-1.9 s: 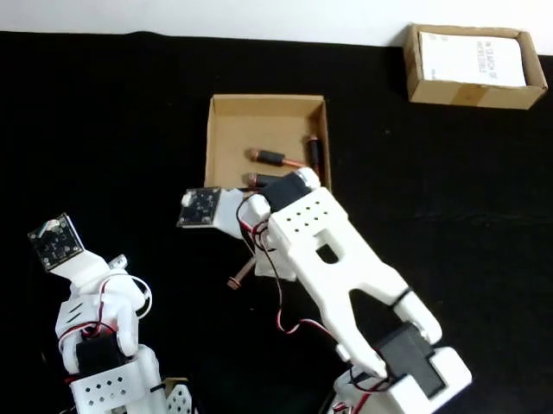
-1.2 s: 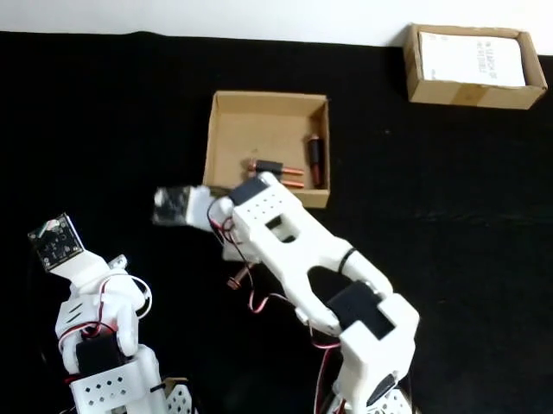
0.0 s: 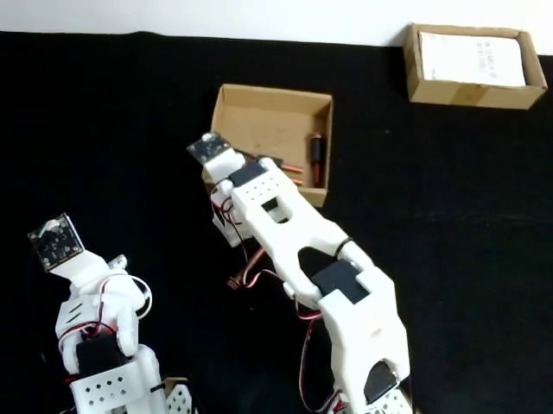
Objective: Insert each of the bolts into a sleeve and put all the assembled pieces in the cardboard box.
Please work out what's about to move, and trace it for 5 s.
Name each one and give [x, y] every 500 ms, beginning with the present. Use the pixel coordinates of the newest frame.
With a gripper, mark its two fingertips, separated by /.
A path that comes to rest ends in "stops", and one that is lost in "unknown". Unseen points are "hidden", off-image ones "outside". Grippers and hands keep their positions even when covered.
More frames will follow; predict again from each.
copper bolt: [249, 266] [249, 266] [249, 266] [249, 266] [249, 266] hidden hidden [228, 216] stops
black sleeve: hidden hidden hidden hidden hidden [448, 254] [451, 252] [448, 250] [434, 240] [423, 235] [417, 231]
left gripper: [118, 250]/[125, 247] [118, 250]/[125, 247] [116, 250]/[124, 246] [153, 226]/[165, 224] [195, 229]/[213, 233] [235, 266]/[256, 278] [224, 270]/[243, 285] [195, 210]/[215, 213] [200, 211]/[227, 220] [196, 212]/[222, 224] [193, 211]/[214, 219]
right gripper: [253, 239]/[268, 219] [262, 234]/[273, 225] [268, 182]/[281, 175] [360, 205]/[373, 206] [423, 231]/[437, 237] [439, 254]/[454, 263] [442, 252]/[457, 261] [440, 249]/[455, 259] [425, 240]/[440, 248] [415, 234]/[430, 242] [409, 230]/[424, 237]

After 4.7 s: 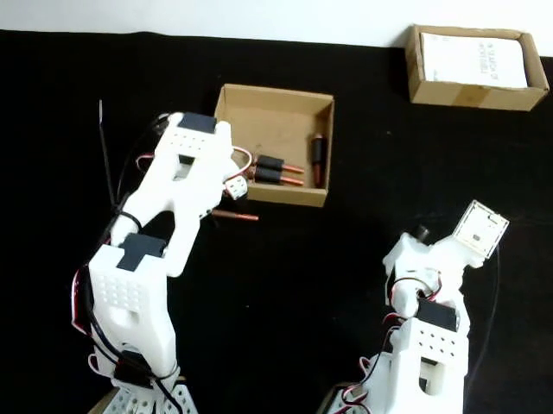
copper bolt: [228, 215] [223, 215] [217, 216] [212, 188] [209, 146] hidden [277, 166] [275, 152] [274, 138] [279, 145] [286, 157]
black sleeve: [420, 234] [415, 229] [410, 224] [393, 211] [343, 214] [294, 233] [284, 216] [285, 207] [285, 207] [288, 208] [291, 207]
left gripper: [192, 212]/[216, 224] [194, 210]/[213, 216] [197, 208]/[211, 207] [199, 177]/[210, 173] [223, 130]/[236, 129] [262, 144]/[278, 147] [269, 165]/[286, 168] [267, 150]/[284, 154] [265, 136]/[284, 140] [271, 142]/[289, 147] [277, 154]/[296, 158]
right gripper: [412, 233]/[427, 241] [407, 229]/[422, 235] [402, 224]/[418, 230] [385, 213]/[401, 216] [335, 219]/[351, 216] [287, 240]/[302, 232] [277, 221]/[291, 214] [278, 213]/[294, 206] [277, 213]/[295, 206] [279, 213]/[297, 206] [283, 213]/[301, 206]

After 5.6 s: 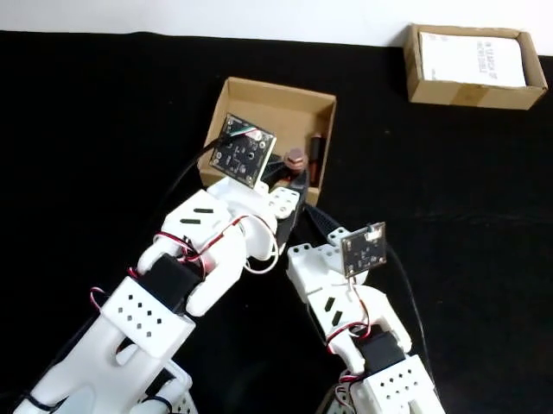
copper bolt: [294, 171] [295, 192] [292, 169] [288, 136] [286, 116] hidden hidden hidden [276, 146] stops
black sleeve: [296, 207] [295, 207] hidden hidden hidden hidden hidden hidden [273, 143] stops
copper bolt with black sleeve: [272, 160] [272, 160] [272, 160] [272, 160] [272, 160] hidden hidden hidden [283, 164] stops
left gripper: [285, 167]/[303, 173] [276, 182]/[300, 198] [229, 203]/[250, 214] [172, 225]/[189, 228] [135, 240]/[147, 237] [127, 242]/[136, 239] [128, 244]/[137, 240] [131, 246]/[140, 243] [145, 252]/[153, 249] [155, 258]/[164, 257] [156, 265]/[165, 264]
right gripper: [288, 212]/[305, 205] [288, 212]/[304, 205] [286, 185]/[302, 178] [283, 150]/[299, 143] [278, 137]/[290, 128] [270, 153]/[276, 137] [264, 148]/[277, 133] [269, 155]/[290, 141] [322, 206]/[340, 199] [359, 247]/[371, 246] [377, 265]/[386, 265]

